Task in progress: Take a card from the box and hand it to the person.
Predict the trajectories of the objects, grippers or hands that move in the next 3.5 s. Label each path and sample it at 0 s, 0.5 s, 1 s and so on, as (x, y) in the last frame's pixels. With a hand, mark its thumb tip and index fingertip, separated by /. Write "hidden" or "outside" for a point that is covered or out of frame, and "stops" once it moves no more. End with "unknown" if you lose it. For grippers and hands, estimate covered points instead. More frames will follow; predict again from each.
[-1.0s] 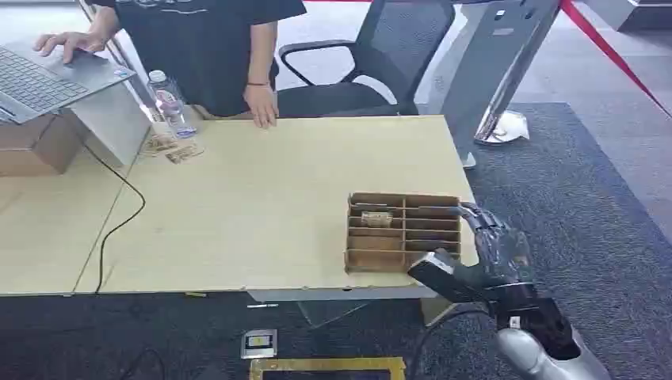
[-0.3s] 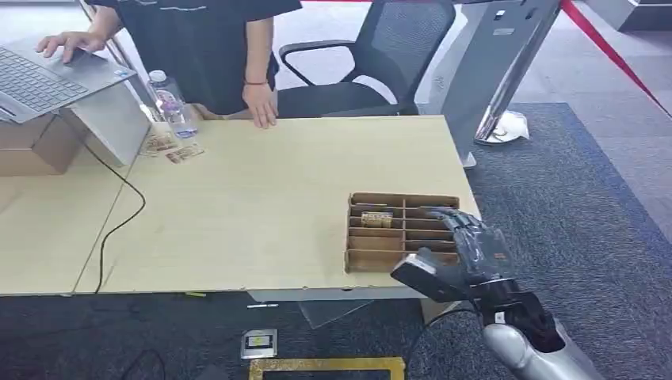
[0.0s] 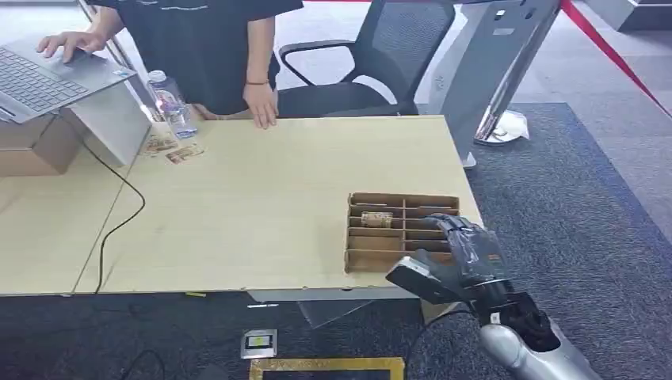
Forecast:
thin card: (427, 242) (427, 242) (427, 242) (427, 242) (440, 234) (473, 203) (514, 142) (503, 103)
robot hand: (419, 252)/(424, 218) (422, 253)/(420, 231) (423, 253)/(419, 232) (430, 247)/(427, 238) (444, 238)/(441, 229) (480, 208)/(477, 199) (518, 148)/(521, 138) (501, 108)/(503, 98)
human hand on the right: (252, 114)/(258, 126) (252, 114)/(258, 126) (251, 113)/(258, 126) (250, 113)/(258, 126) (252, 113)/(259, 126) (286, 111)/(286, 125) (432, 105)/(414, 120) (499, 96)/(490, 110)

